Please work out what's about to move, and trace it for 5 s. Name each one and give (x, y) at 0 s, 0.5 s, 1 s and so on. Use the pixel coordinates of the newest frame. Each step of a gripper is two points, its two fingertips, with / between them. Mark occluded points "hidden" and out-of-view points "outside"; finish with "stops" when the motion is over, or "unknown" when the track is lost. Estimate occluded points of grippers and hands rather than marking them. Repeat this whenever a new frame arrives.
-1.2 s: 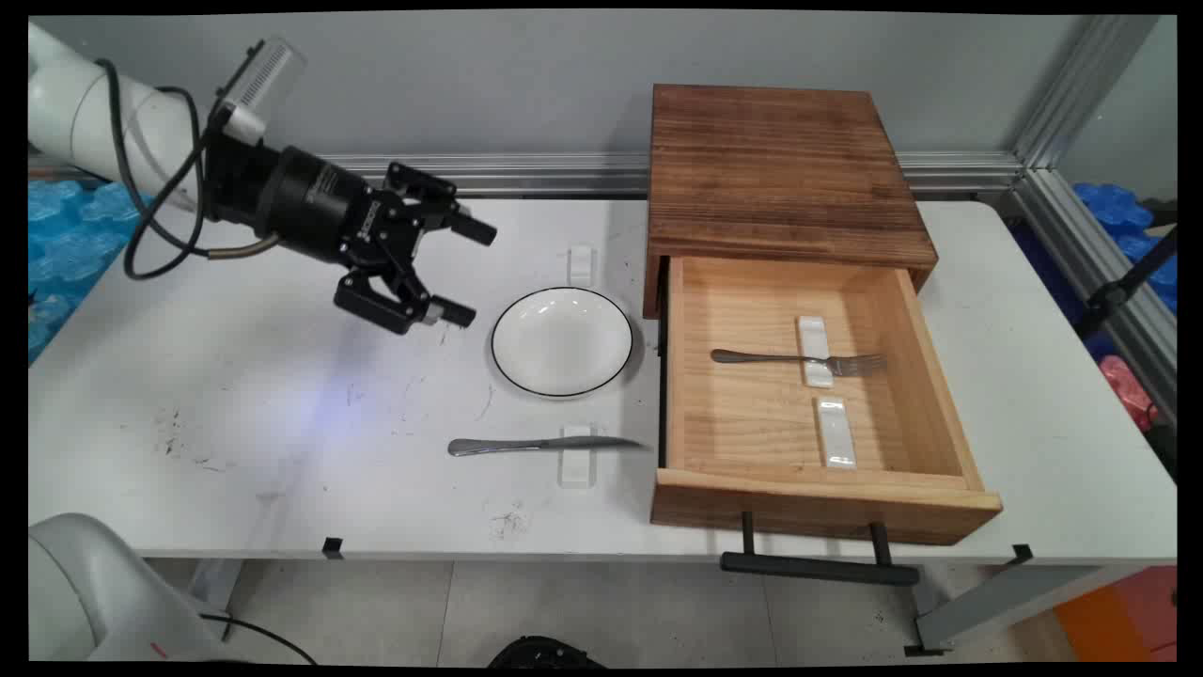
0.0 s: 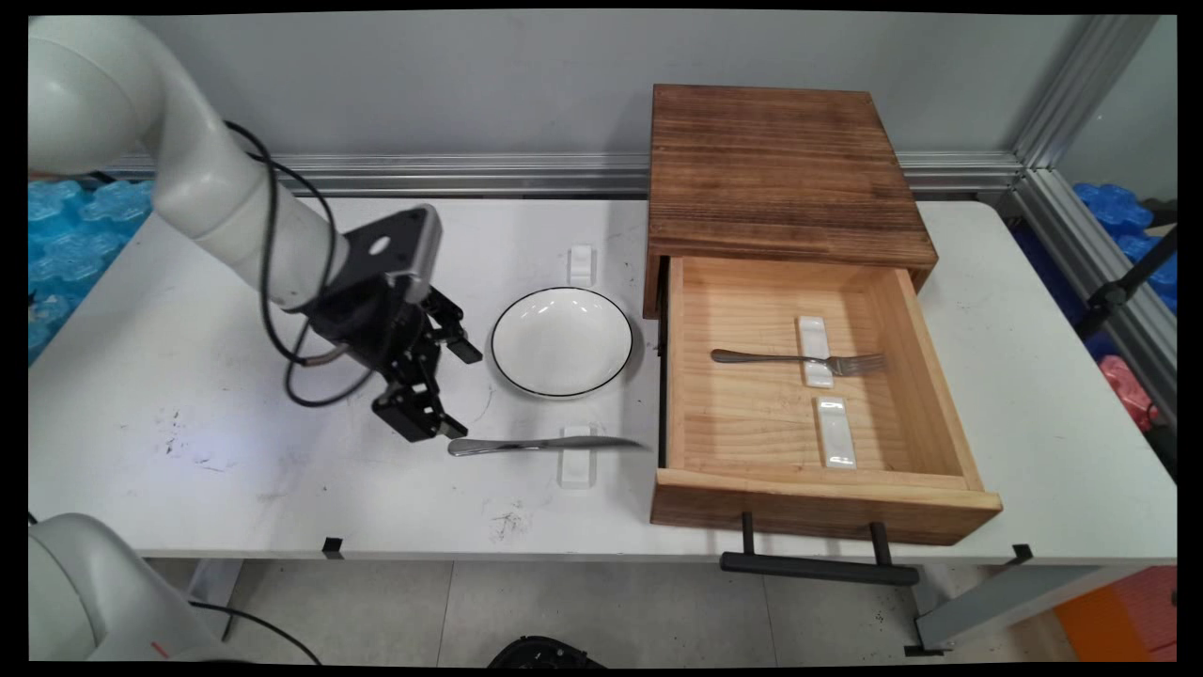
silver table knife: (547, 444) (547, 444) (547, 444) (547, 444) (547, 444) (547, 444) (544, 447) (535, 444) (517, 422) (494, 369) (538, 311)
black two-finger gripper: (462, 434)/(476, 357) (479, 448)/(488, 375) (495, 461)/(501, 394) (508, 474)/(511, 411) (511, 484)/(513, 422) (516, 480)/(517, 428) (512, 463)/(512, 443) (499, 454)/(499, 442) (480, 431)/(480, 420) (458, 376)/(458, 365) (499, 321)/(498, 310)

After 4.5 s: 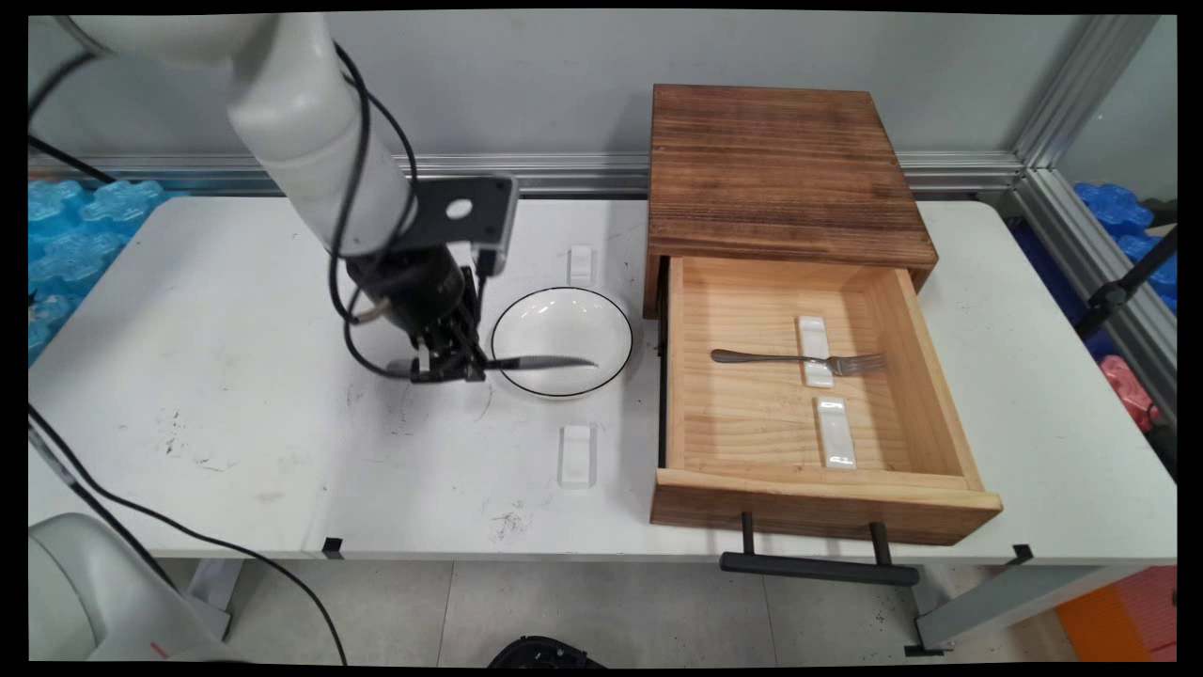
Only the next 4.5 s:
silver table knife: (493, 365) (542, 307) (640, 305) (741, 308) (809, 343) (815, 366) (813, 387) (810, 407) (807, 417) (802, 425)
black two-finger gripper: (457, 372)/(457, 361) (503, 318)/(501, 306) (604, 317)/(602, 305) (709, 319)/(707, 308) (784, 353)/(782, 341) (794, 375)/(792, 363) (794, 395)/(793, 384) (795, 415)/(793, 403) (792, 425)/(790, 413) (800, 441)/(797, 409)

